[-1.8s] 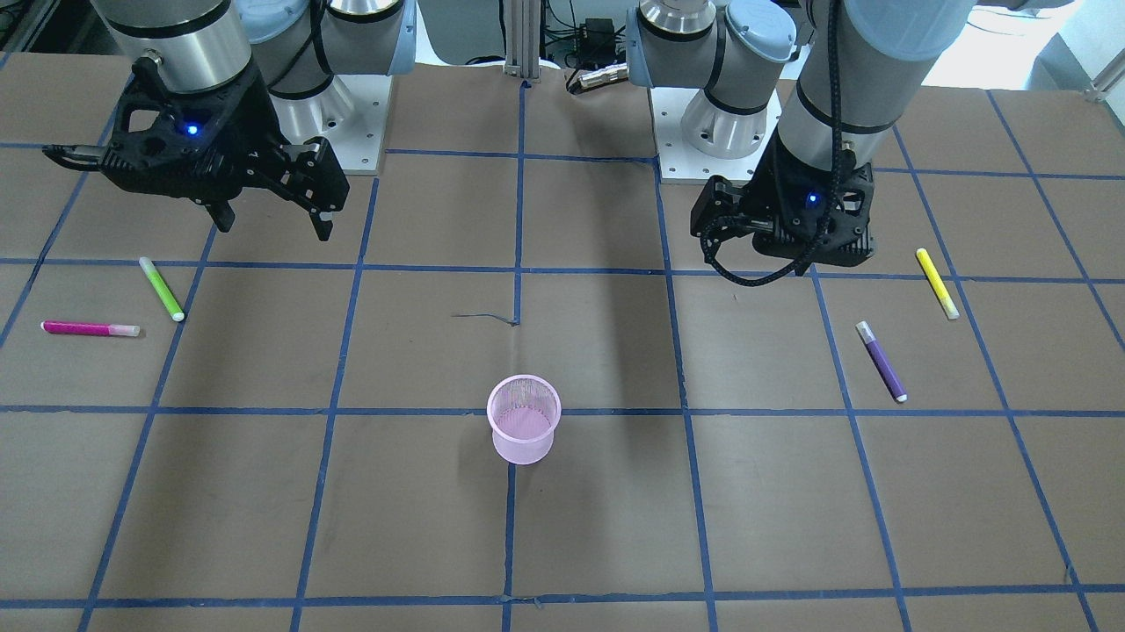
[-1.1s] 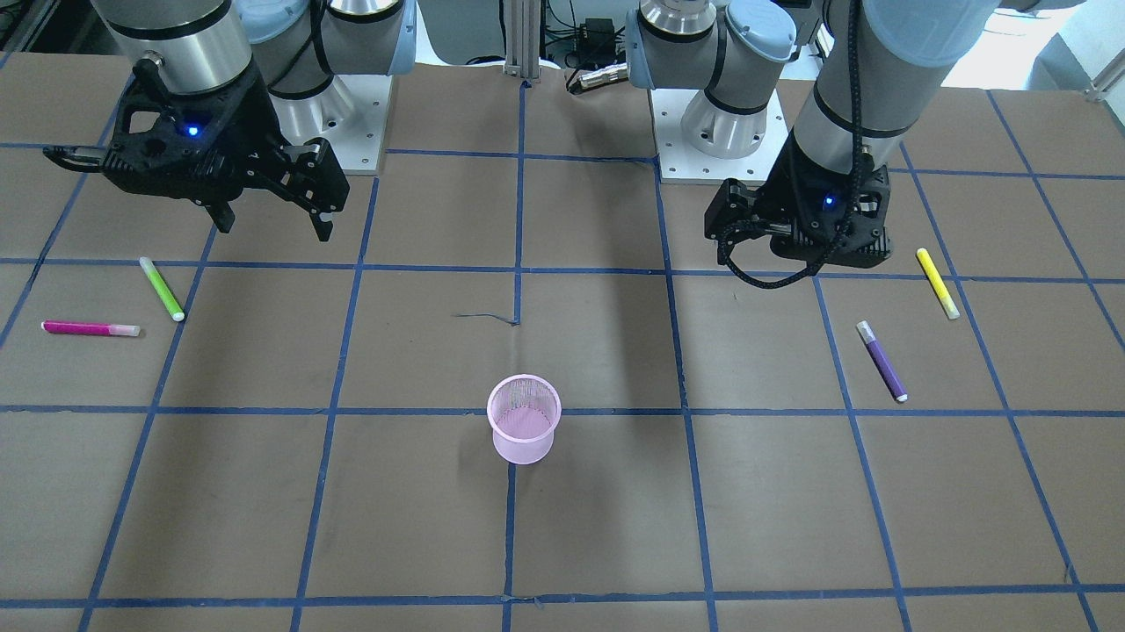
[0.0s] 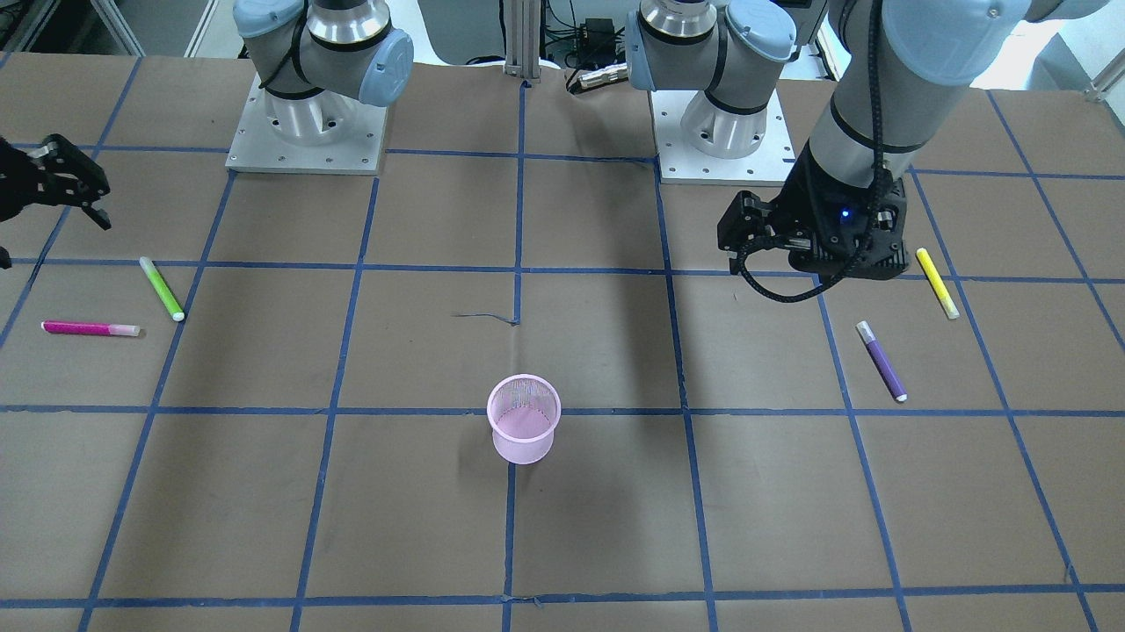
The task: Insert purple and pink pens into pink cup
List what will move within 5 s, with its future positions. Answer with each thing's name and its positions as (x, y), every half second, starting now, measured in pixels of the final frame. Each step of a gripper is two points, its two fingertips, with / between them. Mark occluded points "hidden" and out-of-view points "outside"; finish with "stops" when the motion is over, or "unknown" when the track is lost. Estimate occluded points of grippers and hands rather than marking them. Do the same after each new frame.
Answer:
pink pen: (91, 328) (91, 328) (91, 328) (91, 328) (91, 330) (91, 335) (91, 340) (104, 347) (117, 355) (189, 364) (323, 376)
robot's left gripper: (816, 277)/(736, 269) (864, 288)/(787, 286) (880, 297)/(802, 296) (917, 307)/(844, 308) (954, 323)/(889, 327) (952, 343)/(894, 351) (951, 377)/(897, 389) (935, 388)/(885, 402) (931, 386)/(884, 400) (920, 387)/(883, 400) (913, 389)/(882, 400)
robot's right gripper: (103, 223)/(11, 257) (35, 227)/outside (31, 288)/outside (62, 309)/(31, 361) (75, 308)/(47, 359) (88, 311)/(65, 355) (84, 329)/(74, 349) (74, 331)/(68, 343) (58, 335)/(49, 348) (183, 363)/(176, 378) (361, 369)/(356, 384)

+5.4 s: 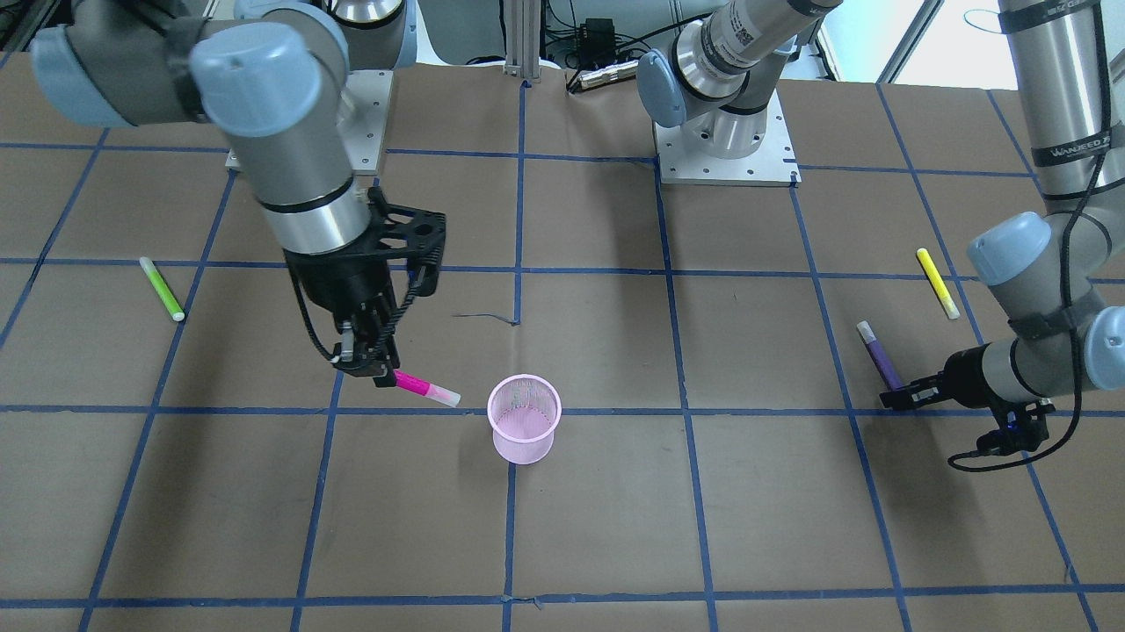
pink pen: (418, 384) (457, 387) (495, 389) (506, 397) (509, 406) (512, 413) stops
purple pen: (882, 362) (885, 363) (887, 365) (867, 369) (840, 373) (776, 379) (670, 388) hidden hidden hidden hidden
robot's left gripper: (906, 391)/(886, 399) (904, 393)/(896, 396) (920, 400)/(911, 404) (922, 398)/(912, 402) (913, 400)/(901, 403) (821, 417)/(809, 420) (673, 420)/(661, 424) (612, 424)/(600, 428) (582, 450)/(570, 455) (571, 446)/(559, 450) (550, 431)/(538, 434)
robot's right gripper: (429, 371)/(427, 384) (480, 382)/(481, 394) (494, 384)/(497, 397) (492, 377)/(501, 407) (440, 360)/(439, 416) (326, 331)/(284, 395) (269, 252)/(177, 301) (305, 208)/(202, 222) (321, 196)/(216, 197) (320, 223)/(216, 218) (321, 236)/(220, 228)

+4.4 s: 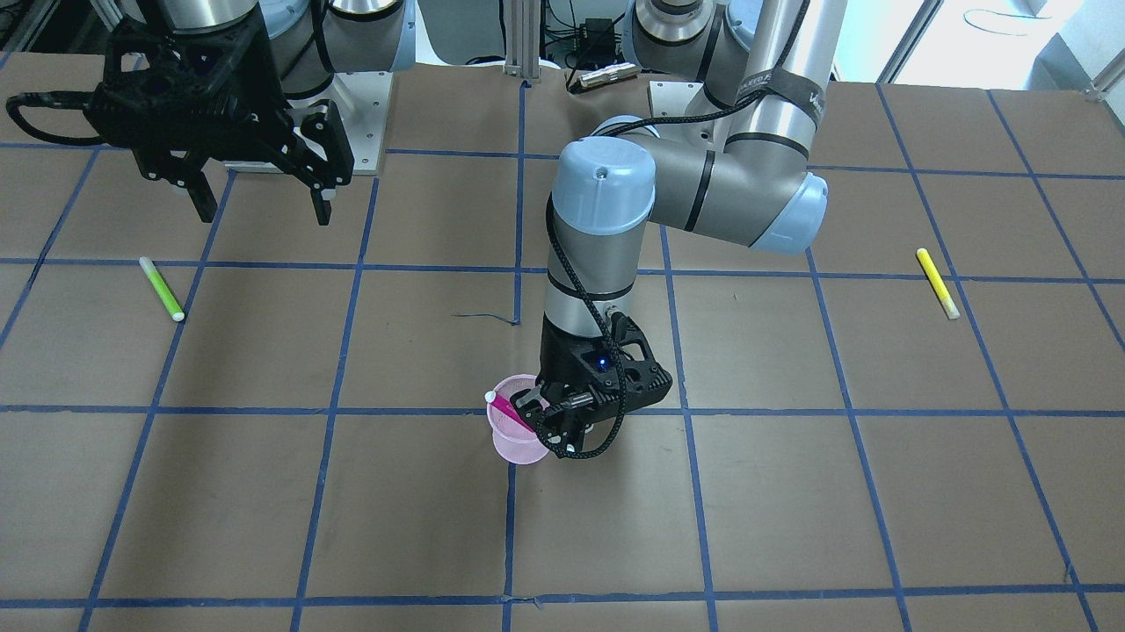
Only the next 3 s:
robot's left gripper: (572, 448)/(560, 452) (554, 433)/(542, 437) (553, 425)/(528, 432) (583, 415)/(515, 433) (659, 412)/(585, 424) (770, 358)/(692, 357) (814, 279)/(736, 271)
robot's right gripper: (319, 216)/(214, 213) (321, 236)/(220, 227) (321, 238)/(220, 229) (317, 239)/(216, 230) (288, 246)/(187, 234) (289, 246)/(190, 234) (303, 235)/(207, 225)

